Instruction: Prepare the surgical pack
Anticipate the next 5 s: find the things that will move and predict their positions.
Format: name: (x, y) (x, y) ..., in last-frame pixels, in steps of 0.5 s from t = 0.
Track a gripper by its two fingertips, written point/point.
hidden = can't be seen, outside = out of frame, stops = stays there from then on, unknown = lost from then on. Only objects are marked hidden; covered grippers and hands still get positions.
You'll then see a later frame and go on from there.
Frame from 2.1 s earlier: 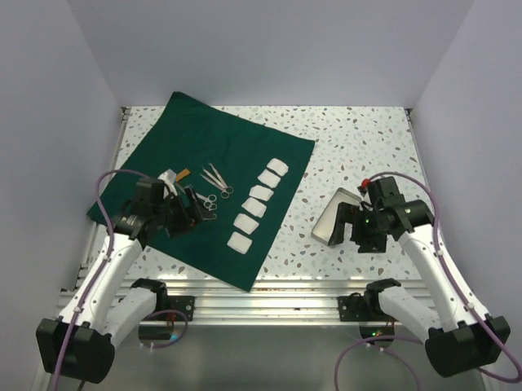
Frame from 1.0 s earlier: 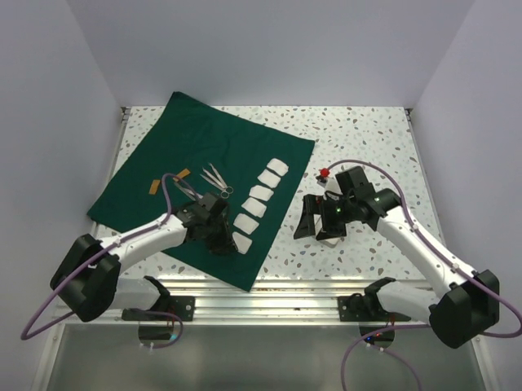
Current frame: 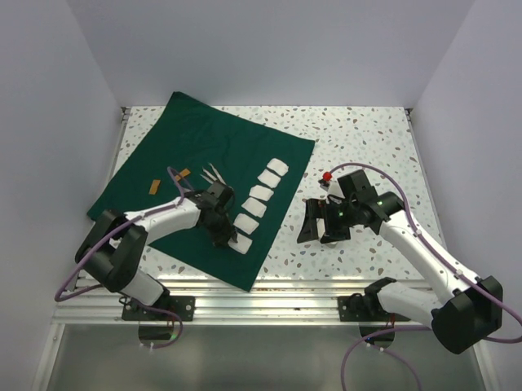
white gauze pad: (239, 243) (239, 243) (239, 243) (240, 243) (244, 241) (248, 226) stops
left gripper: (229, 246)/(237, 241) (219, 236)/(237, 232) (228, 237)/(237, 239) (231, 239)/(237, 242) (235, 238)/(239, 240) (239, 223)/(242, 225) stops

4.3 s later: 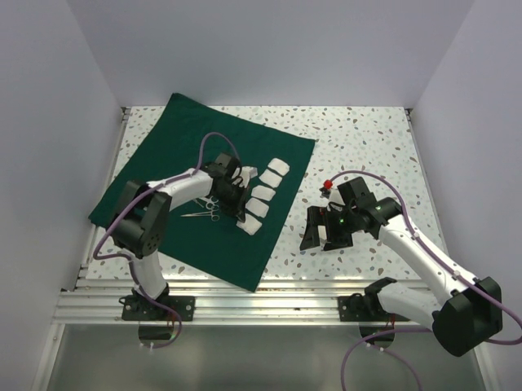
white gauze pad: (249, 225) (249, 225) (249, 224) (250, 224) (254, 218) (259, 209) stops
white gauze pad: (249, 224) (249, 224) (249, 224) (250, 224) (254, 218) (259, 209) stops
left gripper: (241, 221)/(245, 222) (240, 221)/(245, 223) (240, 221)/(245, 223) (240, 221)/(245, 223) (244, 216)/(247, 218) (251, 205)/(254, 206) (252, 203)/(256, 205) (252, 205)/(255, 207) (250, 206)/(254, 208) stops

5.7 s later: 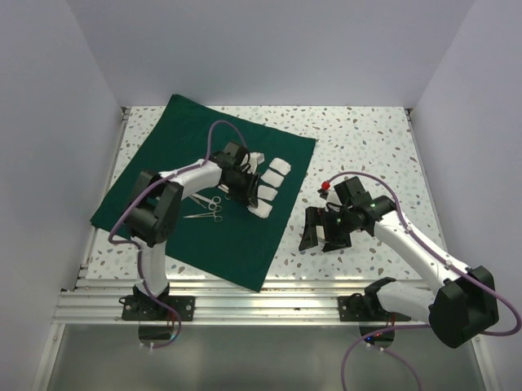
white gauze pad: (259, 208) (262, 207) (263, 207) (263, 207) (263, 207) (263, 207) (265, 207) (271, 215) (277, 238) (279, 242) (297, 216)
white gauze pad: (259, 208) (262, 207) (263, 207) (263, 207) (263, 207) (263, 207) (265, 207) (271, 215) (277, 238) (279, 242) (297, 216)
white gauze pad: (259, 207) (262, 207) (263, 207) (263, 207) (263, 207) (263, 207) (265, 207) (271, 215) (277, 238) (279, 242) (297, 216)
left gripper: (249, 205)/(258, 208) (250, 204)/(254, 205) (253, 203)/(256, 204) (252, 203)/(257, 204) (253, 203)/(259, 206) (256, 206)/(260, 208) (259, 206)/(262, 207) (264, 213)/(267, 214) (269, 237)/(272, 237) (272, 242)/(275, 241) (247, 211)/(262, 210)
right gripper: (299, 249)/(322, 251) (299, 249)/(322, 251) (299, 249)/(322, 251) (299, 249)/(322, 251) (298, 249)/(322, 251) (298, 249)/(322, 250) (297, 245)/(320, 246) (291, 234)/(310, 233) (284, 228)/(293, 227) (281, 238)/(285, 240) (300, 216)/(302, 218)

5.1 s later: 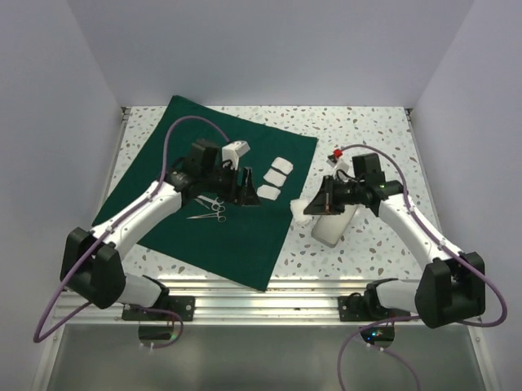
white gauze pad: (301, 211) (333, 209) (336, 207) (339, 206) stops
white gauze pad: (301, 211) (333, 209) (336, 207) (339, 206) stops
white gauze pad: (301, 211) (333, 209) (336, 207) (339, 206) stops
white gauze pad: (268, 192) (268, 192) (268, 192) (268, 192) (268, 192) (268, 192) (268, 192) (269, 192) (269, 192) (274, 186) (279, 179)
left gripper: (242, 204)/(259, 204) (239, 199)/(252, 201) (230, 199)/(244, 201) (230, 199)/(244, 202) (232, 198)/(247, 199) (239, 193)/(253, 194) (250, 185)/(262, 188) (256, 187)/(265, 190) (259, 188)/(263, 190) (266, 181)/(270, 183) (274, 173)/(277, 174)
right gripper: (303, 211)/(305, 213) (332, 208)/(335, 210) (337, 205)/(340, 208) (340, 204)/(344, 208) (341, 198)/(349, 208) (335, 195)/(348, 208) (317, 206)/(333, 215) (316, 210)/(332, 218) stops

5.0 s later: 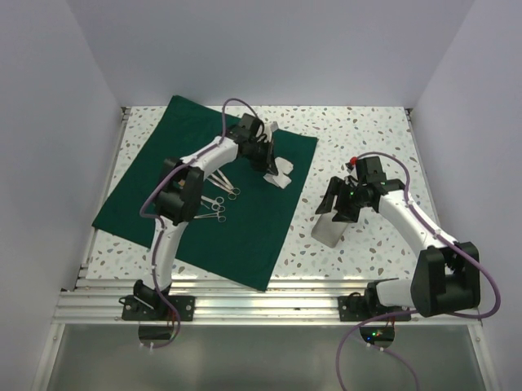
white gauze pad: (279, 179) (277, 178) (276, 178) (276, 178) (276, 178) (279, 176) (286, 169) (287, 160) (286, 160) (283, 165) (282, 164)
white gauze pad: (275, 178) (275, 178) (275, 178) (275, 178) (275, 178) (279, 176) (286, 169) (287, 160) (286, 160) (283, 165) (282, 164)
left gripper: (274, 173)/(277, 174) (270, 173)/(275, 174) (266, 173)/(272, 173) (264, 173)/(272, 173) (266, 174)/(273, 176) (271, 174)/(275, 176) (279, 165)/(283, 166) (282, 158)/(285, 157) (281, 158)/(284, 157) (277, 163)/(282, 162) (272, 162)/(282, 160)

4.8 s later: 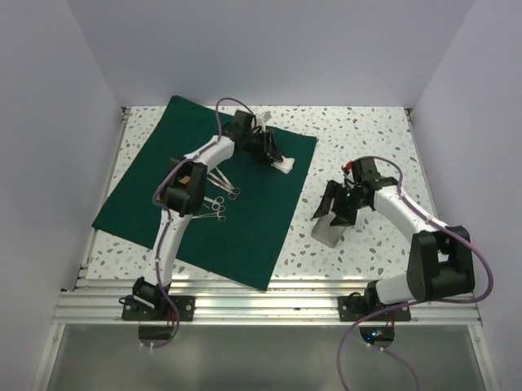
white gauze pad: (282, 165) (282, 164) (282, 164) (282, 164) (282, 164) (282, 164) (282, 164) (283, 164) (285, 169) (285, 169) (280, 179)
white gauze pad: (282, 165) (282, 164) (282, 164) (282, 164) (282, 164) (282, 164) (282, 164) (283, 164) (285, 169) (285, 169) (280, 179)
white gauze pad: (282, 165) (282, 165) (282, 165) (282, 165) (282, 165) (282, 165) (282, 164) (283, 164) (285, 170) (285, 169) (280, 179)
left gripper: (273, 163)/(283, 160) (269, 161)/(278, 160) (271, 163)/(281, 162) (272, 164)/(282, 163) (272, 164)/(283, 164) (273, 163)/(281, 163) (273, 163)/(279, 163) (274, 162)/(277, 163) (276, 167)/(279, 169) (277, 166)/(280, 167) (271, 173)/(274, 175)
right gripper: (313, 218)/(329, 225) (313, 218)/(329, 225) (313, 218)/(329, 225) (313, 218)/(329, 225) (313, 218)/(329, 225) (313, 218)/(329, 225) (313, 218)/(329, 225) (313, 216)/(329, 224) (311, 207)/(328, 214) (307, 197)/(326, 204) (297, 181)/(314, 186)

